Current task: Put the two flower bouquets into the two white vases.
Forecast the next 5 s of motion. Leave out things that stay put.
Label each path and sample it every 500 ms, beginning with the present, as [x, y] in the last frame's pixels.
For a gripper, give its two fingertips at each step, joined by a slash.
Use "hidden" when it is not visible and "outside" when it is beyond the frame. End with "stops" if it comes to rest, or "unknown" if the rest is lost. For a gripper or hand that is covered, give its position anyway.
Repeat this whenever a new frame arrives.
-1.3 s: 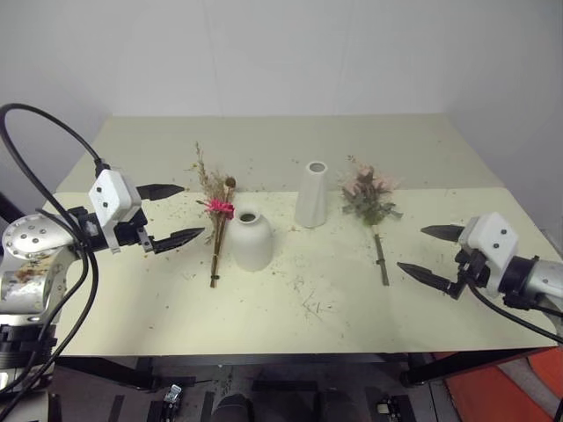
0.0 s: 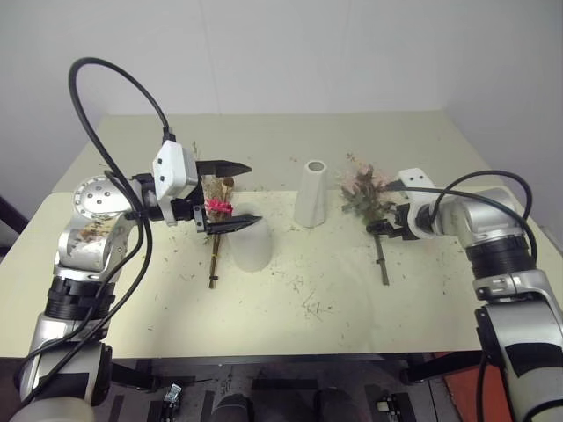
pale pink rose bouquet: [370, 206] [362, 203] [417, 70] [394, 21] [359, 32] [341, 41] [325, 53] [321, 66] [305, 95] [303, 107] [311, 108]
dried bouquet with magenta flowers: [216, 212] [212, 212] [208, 212] [204, 213] [203, 213] [203, 213] [203, 213] [203, 213] [203, 213] [206, 213] [210, 212]
left gripper: [252, 169]/[262, 217] [237, 173]/[250, 220] [230, 170]/[246, 219] [219, 177]/[235, 224] [214, 180]/[229, 226] [210, 181]/[227, 227] [208, 182]/[225, 228] [208, 182]/[225, 228] [207, 182]/[224, 228] [205, 187]/[221, 226] [203, 194]/[216, 222]
right gripper: [384, 187]/[366, 229] [372, 188]/[365, 228] [410, 98]/[404, 109] [375, 59]/[368, 58] [335, 76]/[327, 75] [320, 93]/[313, 92] [310, 108]/[303, 108] [308, 125]/[301, 125] [311, 142]/[288, 154] [319, 148]/[290, 170] [331, 147]/[301, 177]

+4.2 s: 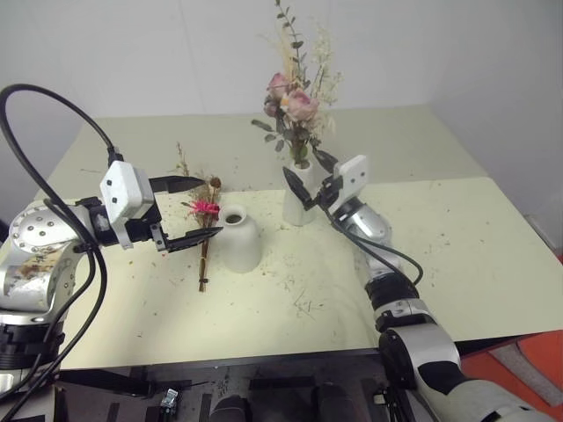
pale pink rose bouquet: [299, 107] [306, 108] [314, 108] [320, 108] stops
dried bouquet with magenta flowers: [203, 213] [207, 212] [211, 212] [216, 212] [213, 211] [201, 163] [141, 31] [173, 52] [215, 79] [244, 107] [249, 131]
left gripper: [206, 182]/[223, 228] [204, 190]/[219, 224] [203, 197]/[215, 221] [204, 211]/[214, 226] [217, 229]/[221, 234] [208, 192]/[211, 200] [167, 51]/[172, 55] [194, 92]/[199, 95] [230, 133]/[234, 136] [252, 165]/[255, 168] [249, 179]/[254, 188]
right gripper: [312, 149]/[282, 166] [324, 148]/[294, 173] [336, 147]/[306, 180] [347, 147]/[318, 185] [357, 150]/[325, 184] [362, 149]/[329, 182] [361, 164]/[333, 204] [358, 193]/[335, 237] [361, 201]/[336, 243] [365, 202]/[338, 243] [367, 198]/[340, 238]

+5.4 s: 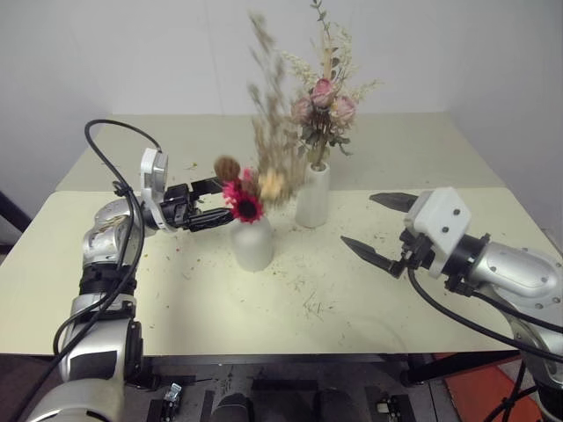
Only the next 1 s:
dried bouquet with magenta flowers: [262, 171] [268, 175] [274, 178]
left gripper: [233, 180]/[239, 214] [188, 195]/[201, 227] [142, 210]/[162, 240]
right gripper: [369, 197]/[340, 236] [404, 204]/[376, 245] [439, 210]/[412, 253]

